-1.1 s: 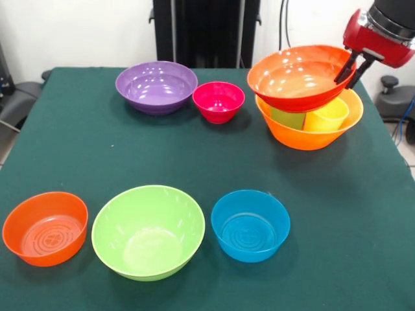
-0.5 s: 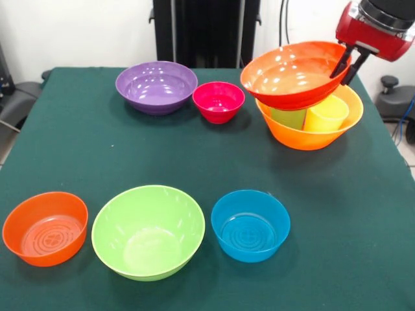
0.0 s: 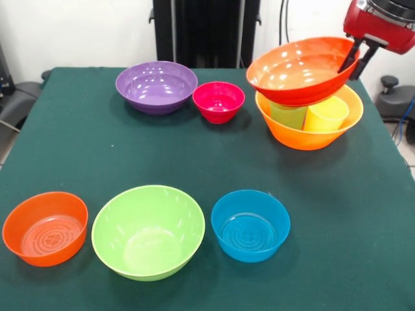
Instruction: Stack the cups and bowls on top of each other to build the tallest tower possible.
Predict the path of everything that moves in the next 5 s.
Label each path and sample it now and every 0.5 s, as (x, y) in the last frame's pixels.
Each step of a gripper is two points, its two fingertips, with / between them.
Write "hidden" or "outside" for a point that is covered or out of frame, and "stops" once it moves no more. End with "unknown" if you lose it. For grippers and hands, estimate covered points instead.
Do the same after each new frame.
shallow orange bowl: (303, 71) (313, 72) (326, 72) (328, 73) (324, 70) (316, 64) (307, 61) (305, 65) (308, 75) (309, 76) (310, 78)
gripper: (349, 79)/(349, 79) (358, 79)/(358, 79) (371, 79)/(371, 79) (371, 83)/(371, 83) (362, 78)/(362, 78) (351, 76)/(351, 76) (340, 70)/(340, 70) (338, 76)/(338, 76) (344, 87)/(344, 87) (343, 87)/(343, 87) (352, 91)/(335, 83)

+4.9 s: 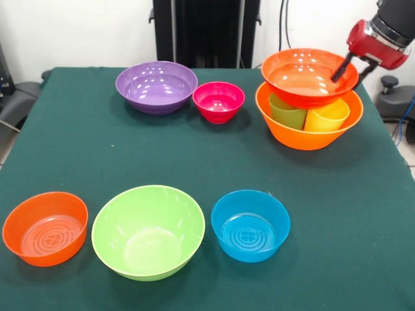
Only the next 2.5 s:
gripper: (346, 88)/(341, 86) (354, 92)/(336, 83) (362, 91)/(343, 83) (371, 86)/(351, 78) (370, 79)/(351, 71) (390, 91)/(368, 84)

